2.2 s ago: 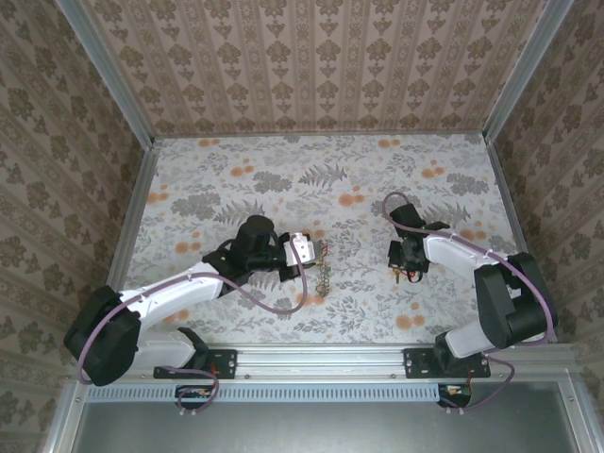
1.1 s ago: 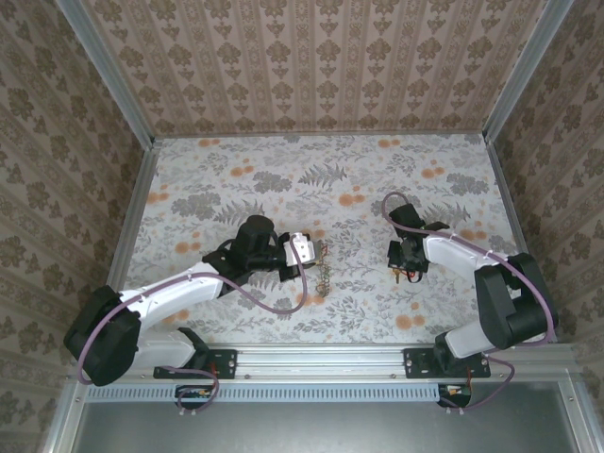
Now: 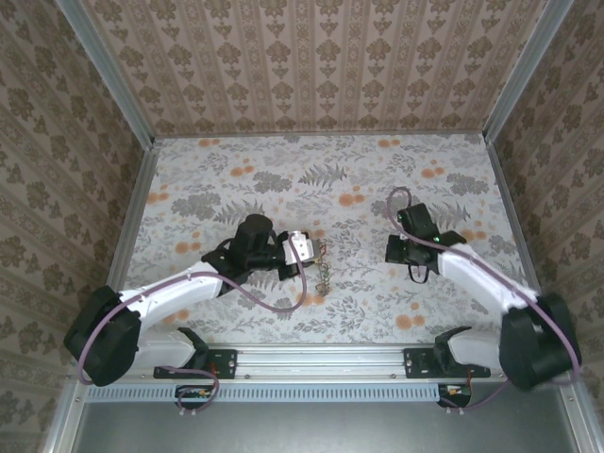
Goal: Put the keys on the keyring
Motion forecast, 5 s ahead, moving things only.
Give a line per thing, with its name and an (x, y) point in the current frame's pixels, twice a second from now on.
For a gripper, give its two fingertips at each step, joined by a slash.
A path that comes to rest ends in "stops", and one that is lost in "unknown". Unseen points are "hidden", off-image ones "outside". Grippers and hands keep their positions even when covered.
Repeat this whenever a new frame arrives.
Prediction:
key with red tag: hidden (368, 253) (350, 258) (335, 257) (328, 255) stops
robot's right gripper: (393, 252)/(394, 252) (369, 244)/(369, 244) (351, 257)/(351, 256) (336, 253)/(336, 253) (327, 250)/(328, 249) (326, 249)/(326, 248) (329, 244)/(329, 243) (331, 243)/(331, 242) (331, 244)/(332, 243) (335, 243)/(340, 238) (338, 243)/(346, 234)

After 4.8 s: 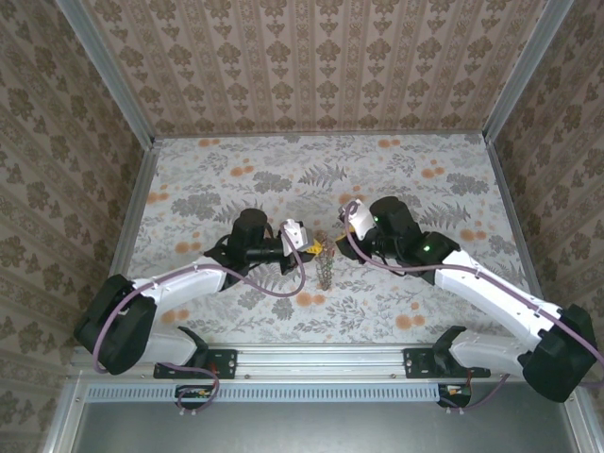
key with red tag: (331, 251) (329, 254) (325, 256) (324, 259) (323, 260) (323, 260) (324, 260) stops
robot's left gripper: (320, 249)/(320, 249) (320, 253)/(320, 253) (319, 255)/(319, 255) (319, 255)/(319, 255) (320, 256)/(320, 256) (319, 255)/(319, 255) (320, 251)/(321, 257) (320, 257)/(320, 263) (322, 257)/(322, 262) (324, 257)/(324, 257) (324, 252)/(324, 252)
robot's right gripper: (338, 240)/(345, 233) (332, 247)/(339, 238) (322, 256)/(328, 244) (323, 257)/(325, 250) (323, 258)/(325, 251) (324, 256)/(324, 255) (325, 258)/(325, 258) (326, 259)/(326, 259) (326, 259)/(326, 259) (327, 259)/(328, 257) (328, 255)/(329, 254)

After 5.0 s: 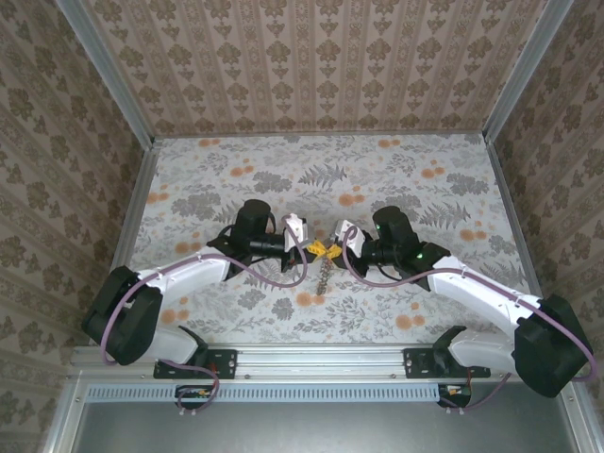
robot's right gripper: (328, 255)/(329, 254) (330, 257)/(330, 256) (331, 256)/(331, 256) (330, 258)/(331, 256) (331, 260)/(334, 254) (335, 255)/(340, 246) (336, 254)/(342, 243) (332, 247)/(335, 238) (331, 249)/(333, 243) (330, 251)/(331, 246) (330, 249)/(330, 248)

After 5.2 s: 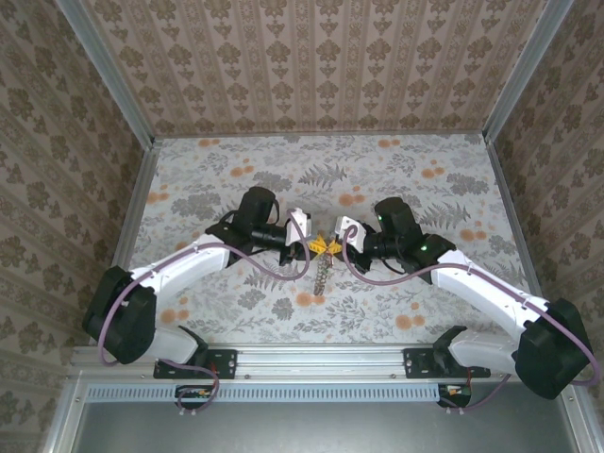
robot's right gripper: (330, 249)/(330, 249) (330, 252)/(330, 251) (330, 254)/(331, 249) (329, 250)/(331, 246) (337, 255)/(339, 249) (341, 251)/(344, 243) (331, 251)/(333, 244) (330, 246)/(330, 245) stops

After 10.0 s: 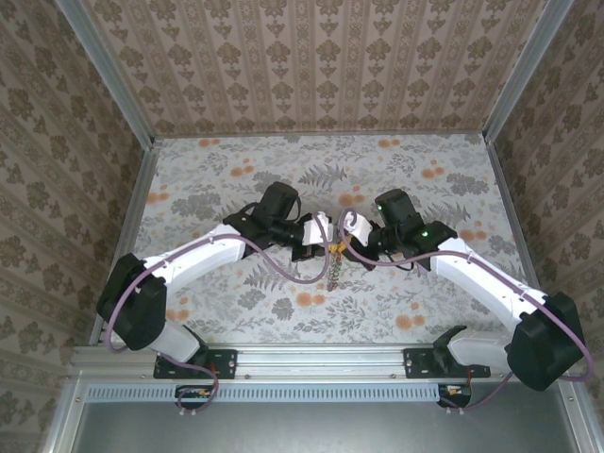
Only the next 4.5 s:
robot's right gripper: (339, 251)/(340, 249) (338, 247)/(339, 245) (338, 242)/(341, 239) (342, 242)/(347, 234) (339, 248)/(342, 239) (337, 244)/(339, 236) (337, 244)/(339, 236) (336, 244)/(337, 239) (336, 245)/(336, 245) (336, 246)/(336, 246)

